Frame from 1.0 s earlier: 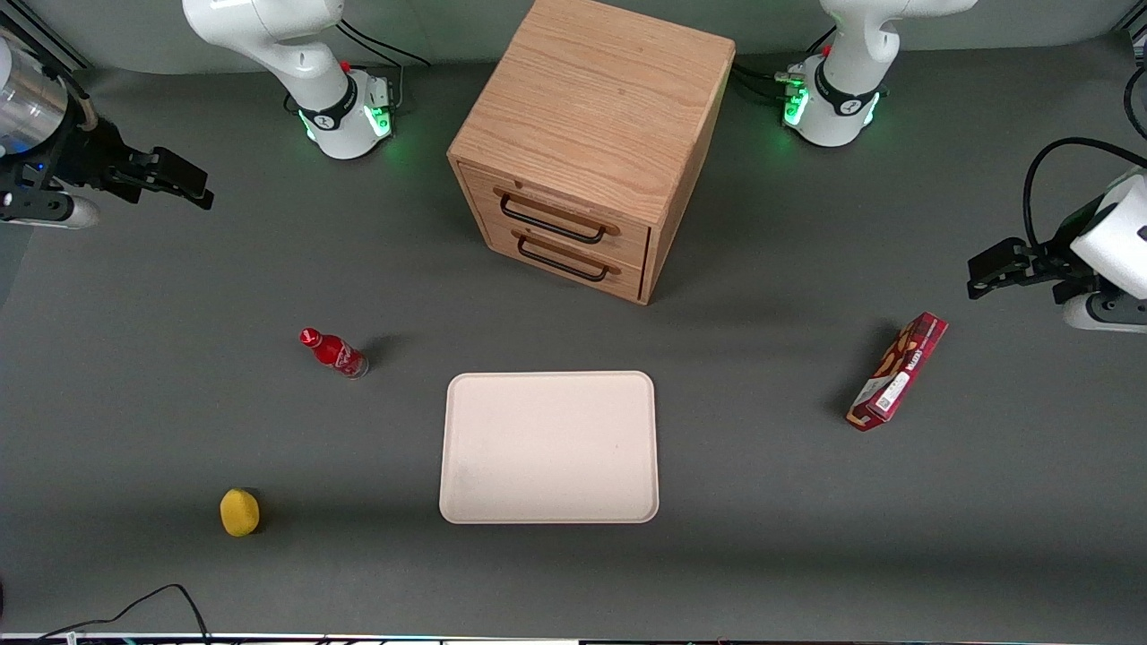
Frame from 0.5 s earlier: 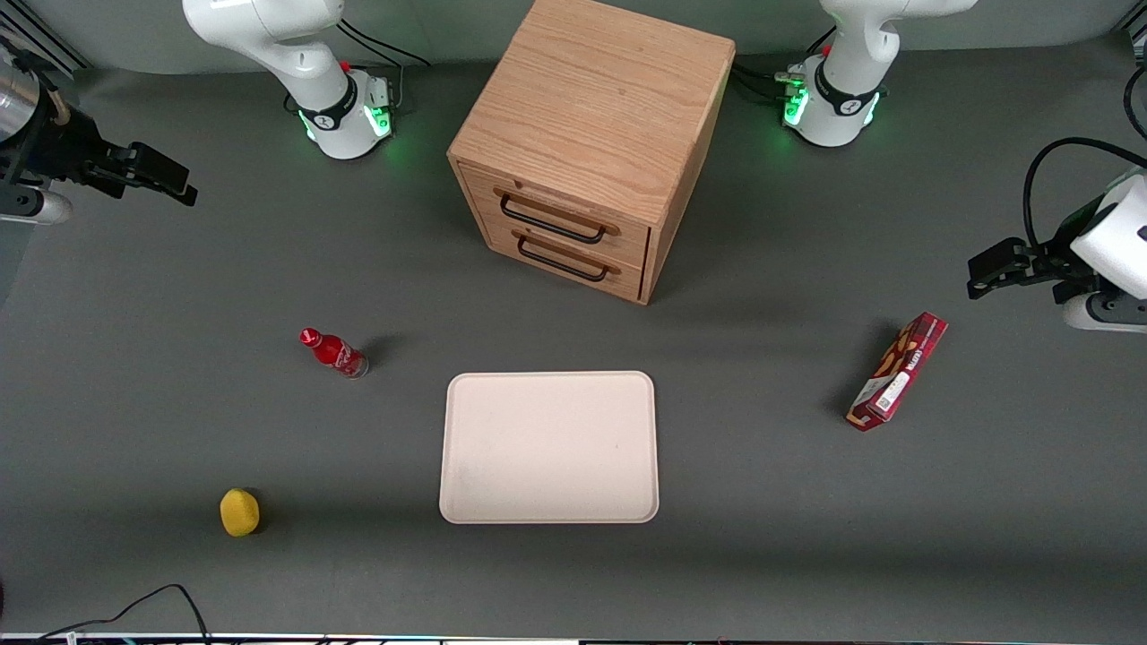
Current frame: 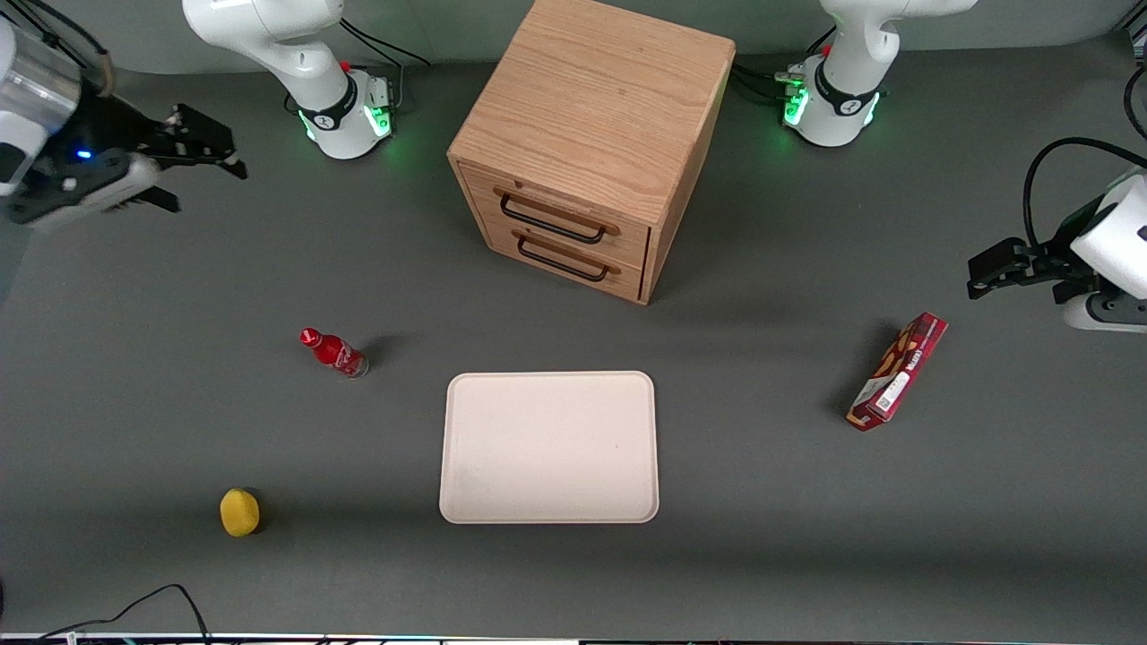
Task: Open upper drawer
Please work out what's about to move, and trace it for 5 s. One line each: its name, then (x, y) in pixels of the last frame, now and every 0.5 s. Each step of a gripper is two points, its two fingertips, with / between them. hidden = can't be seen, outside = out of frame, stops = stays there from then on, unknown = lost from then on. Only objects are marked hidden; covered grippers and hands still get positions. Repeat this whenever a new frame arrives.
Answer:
wooden upper drawer with black handle: (579, 152) (579, 152) (579, 152) (579, 152) (579, 152) (578, 154) (571, 174) (552, 221) (535, 260) (528, 276) (520, 291)
gripper: (180, 204)/(243, 174) (344, 226)/(380, 166) (478, 259)/(501, 201) (507, 270)/(531, 217) (527, 266)/(549, 215) (527, 267)/(550, 217) (509, 297)/(535, 248) (472, 343)/(501, 295) (433, 384)/(464, 337) (379, 404)/(413, 351) (277, 282)/(345, 239)

